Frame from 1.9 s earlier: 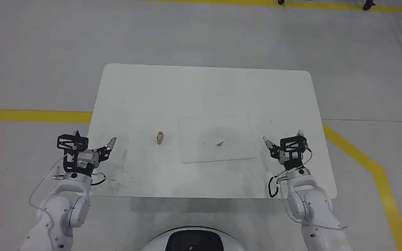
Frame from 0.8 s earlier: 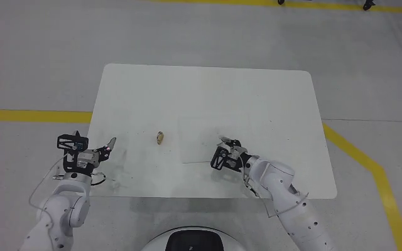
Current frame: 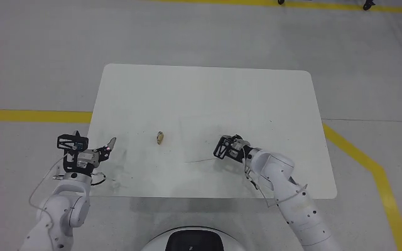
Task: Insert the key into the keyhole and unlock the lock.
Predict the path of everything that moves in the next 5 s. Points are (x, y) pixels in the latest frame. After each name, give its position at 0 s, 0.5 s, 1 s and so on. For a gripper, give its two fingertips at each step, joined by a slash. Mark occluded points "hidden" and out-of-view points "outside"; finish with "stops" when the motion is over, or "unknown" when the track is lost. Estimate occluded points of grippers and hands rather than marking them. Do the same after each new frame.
small silver key: hidden hidden (229, 130) (224, 132) (213, 131) (212, 126) (207, 128) (203, 133) (202, 135) (201, 135) (197, 135)
robot's left gripper: (74, 133)/(117, 139) (74, 133)/(117, 139) (74, 133)/(117, 139) (72, 130)/(116, 136) (139, 126)/(164, 146) (153, 124)/(172, 143) (177, 128)/(186, 145) (195, 129)/(201, 137) (202, 134)/(204, 137) (201, 134)/(201, 134) (198, 134)/(198, 134)
robot's right gripper: (222, 139)/(222, 138) (224, 133)/(224, 133) (231, 129)/(231, 128) (230, 130)/(230, 130) (212, 129)/(212, 129) (216, 123)/(216, 123) (209, 124)/(209, 124) (204, 132)/(204, 132) (204, 132)/(204, 132) (204, 131)/(204, 131) (197, 141)/(197, 141)

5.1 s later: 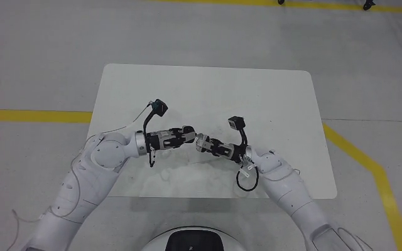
small silver key: (197, 136) (196, 140) (199, 142) (199, 143) (207, 136) (220, 125) stops
robot's left gripper: (196, 133)/(197, 133) (194, 139)/(194, 139) (197, 141)/(197, 141) (197, 142)/(198, 142) (181, 130)/(192, 144) (129, 130)/(157, 151) (143, 130)/(165, 145) (155, 133)/(162, 138) (159, 134)/(163, 136) (159, 131)/(167, 136) (161, 134)/(161, 134)
robot's right gripper: (197, 142)/(197, 142) (203, 141)/(201, 139) (199, 144)/(199, 144) (198, 147)/(198, 147) (204, 140)/(204, 140) (222, 128)/(222, 128) stops

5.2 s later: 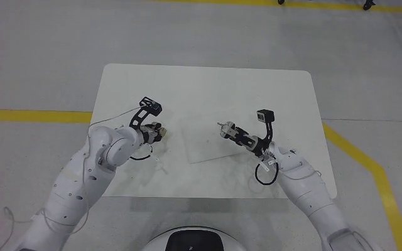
small silver key: (221, 125) (221, 125) (220, 122) (212, 120) (203, 123) (197, 126) (198, 126) (209, 120) (217, 116) (221, 121) (226, 130)
brass padlock: (161, 132) (163, 128) (174, 134) (189, 143) (189, 137) (187, 136) (185, 136) (183, 139) (181, 139) (184, 132) (194, 132)
robot's left gripper: (161, 129)/(162, 129) (159, 119)/(159, 119) (169, 128)/(169, 128) (188, 139)/(188, 139) (189, 133)/(189, 134) (187, 129)/(187, 129) (186, 127)/(186, 127) (186, 133)/(186, 133) (186, 134)/(186, 134) (187, 128)/(187, 128) (200, 131)/(200, 131)
robot's right gripper: (222, 128)/(222, 128) (222, 128)/(222, 128) (221, 124)/(221, 124) (212, 122)/(212, 122) (202, 127)/(202, 127) (198, 129)/(198, 129) (195, 132)/(195, 132) (210, 122)/(210, 122) (219, 120)/(219, 120) (223, 125)/(223, 125) (227, 134)/(227, 133)

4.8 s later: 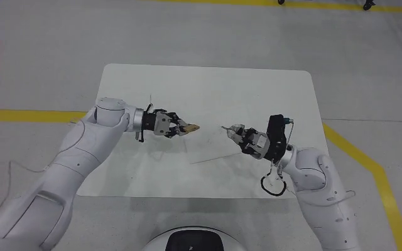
small silver key: (225, 129) (227, 132) (221, 139) (216, 145) (213, 149) (212, 148) (211, 147) (210, 146) (209, 147) (209, 146) (210, 143)
brass padlock: (190, 129) (200, 137) (201, 140) stops
robot's left gripper: (192, 128)/(192, 128) (203, 137)/(203, 137) (198, 135)/(198, 135) (201, 139)/(201, 138) (206, 144)/(206, 143) stops
robot's right gripper: (226, 132)/(227, 131) (228, 134)/(229, 134) (228, 134)/(229, 134) (218, 147)/(219, 146) (215, 150)/(215, 150) (215, 150)/(215, 150) (214, 148)/(214, 147) (215, 147)/(215, 147) (212, 149)/(212, 148) (211, 148)/(211, 148) (210, 151)/(211, 141)

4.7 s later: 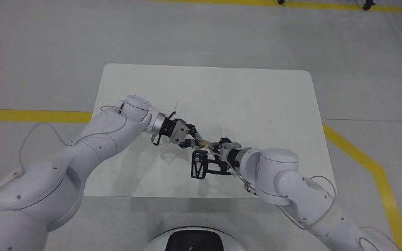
small silver key: (209, 146) (211, 141) (212, 138) hidden (214, 120) (214, 122) stops
brass padlock: (202, 143) (203, 138) (207, 130) (208, 120) (206, 114) (206, 116) stops
robot's left gripper: (206, 145)/(206, 144) (206, 142)/(206, 142) (210, 127)/(210, 127) (212, 122)/(212, 122) (208, 111)/(208, 110) (208, 114)/(208, 114) stops
robot's right gripper: (212, 147)/(212, 147) (209, 162)/(213, 131) (207, 149)/(222, 116) (206, 154)/(228, 111) (211, 141)/(230, 112) (212, 131)/(223, 115) (214, 124)/(214, 124) (213, 128)/(219, 119) (210, 131)/(218, 118) (212, 125)/(213, 125) (212, 124)/(213, 123)

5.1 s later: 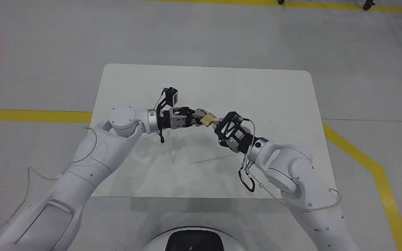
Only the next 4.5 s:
small silver key: (214, 123) (214, 123) (214, 124) (214, 128) (214, 132) (217, 142) (219, 151) stops
brass padlock: (206, 117) (204, 117) (205, 117) (206, 120) (207, 123) (211, 133) (214, 142) stops
robot's left gripper: (207, 115)/(207, 115) (206, 114)/(206, 114) (205, 115)/(206, 114) (207, 118)/(207, 118) (207, 122)/(207, 121) (207, 141)/(208, 140) (196, 136)/(216, 116) (163, 101)/(179, 82) (140, 89)/(159, 78) (140, 89)/(159, 78)
robot's right gripper: (213, 124)/(213, 123) (212, 125)/(212, 125) (213, 125)/(213, 125) (212, 129)/(216, 125) (213, 138)/(237, 110) (234, 126)/(261, 101) (235, 126)/(262, 100) (235, 126)/(262, 100) (235, 126)/(262, 100) (266, 105)/(293, 87)

